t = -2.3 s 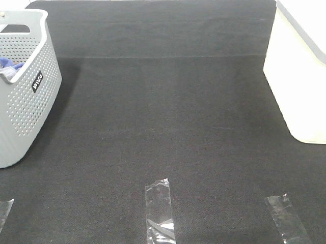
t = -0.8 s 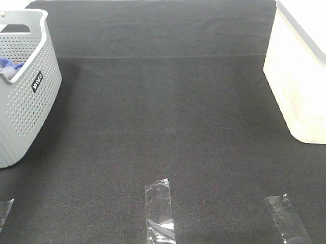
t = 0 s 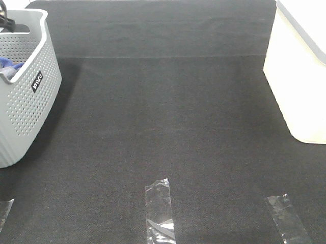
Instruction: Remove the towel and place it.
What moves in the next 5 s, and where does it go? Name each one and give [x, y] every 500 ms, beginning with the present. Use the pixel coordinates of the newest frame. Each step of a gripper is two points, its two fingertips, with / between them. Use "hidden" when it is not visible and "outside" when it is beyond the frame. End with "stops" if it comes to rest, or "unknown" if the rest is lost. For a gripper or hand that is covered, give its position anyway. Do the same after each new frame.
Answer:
grey towel: [7, 74] [7, 74] [7, 74] [7, 74] [7, 74] [7, 74] [7, 74] [8, 60] [8, 44] [36, 32] [71, 32]

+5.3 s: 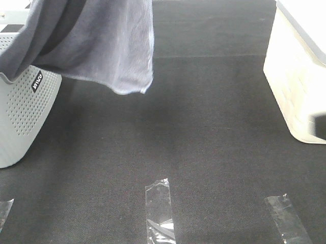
grey towel: [87, 41] [103, 43] [112, 48] [113, 47] [113, 48] [116, 58] [109, 56] [143, 48] [192, 36] [180, 40] [172, 49]
right gripper: [312, 125]/[325, 109] [223, 96]/[245, 70] [176, 98]/[191, 80] [163, 92]/[191, 76] [165, 95]/[190, 78] [168, 93]/[171, 89] [201, 75]/[204, 72] outside outside outside outside

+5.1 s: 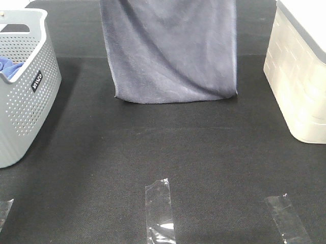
grey towel: [172, 50] [159, 36] [168, 37] [173, 43] [177, 69] [180, 98] [185, 141] [193, 171] [191, 175] stops
left gripper: outside outside outside outside outside [107, 128]/[111, 129] [109, 202]/[114, 203] outside outside outside outside
right gripper: outside outside outside outside outside [290, 127]/[295, 129] [314, 168]/[318, 171] outside outside outside outside

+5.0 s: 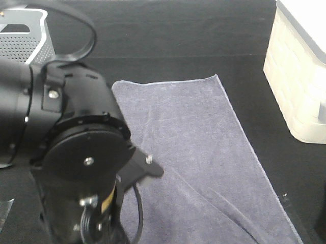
left gripper: outside outside [81, 77]/[104, 81] [94, 84]/[114, 89] [95, 86]/[115, 91] [96, 86]/[115, 91] [101, 86]/[115, 90] [107, 86]/[118, 87] [107, 88]/[128, 88] [111, 90]/[134, 90] [108, 92]/[131, 92]
right gripper: outside outside [239, 62]/[278, 54] [211, 64]/[241, 56] [209, 83]/[234, 76] [211, 83]/[225, 78] [213, 81]/[217, 80] [222, 76]/[225, 75] [228, 74]/[231, 73] stops

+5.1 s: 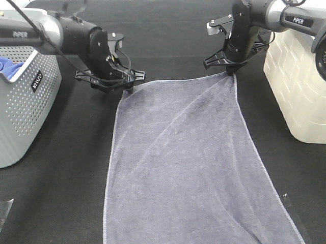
grey towel: [194, 171] [194, 171] [194, 171] [194, 171] [194, 171] [192, 165] [190, 159] [189, 157] [188, 157] [188, 160] [188, 160]
left gripper: [107, 92]/[130, 93] [119, 92]/[123, 92] [119, 80]/[124, 81] [107, 87]/[125, 89] [122, 94]/[125, 94] [118, 81]/[121, 81] [114, 68]/[117, 68] [115, 57]/[118, 58] [117, 50]/[120, 51] [116, 53]/[122, 52] [110, 45]/[125, 42]
right gripper: [228, 75]/[231, 74] [228, 75]/[231, 74] [228, 75]/[231, 74] [228, 75]/[231, 74] [228, 75]/[231, 74] [225, 65]/[228, 65] [222, 56]/[225, 55] [218, 53]/[221, 53] [214, 55]/[217, 54] [210, 58]/[213, 60] [206, 49]/[210, 63]

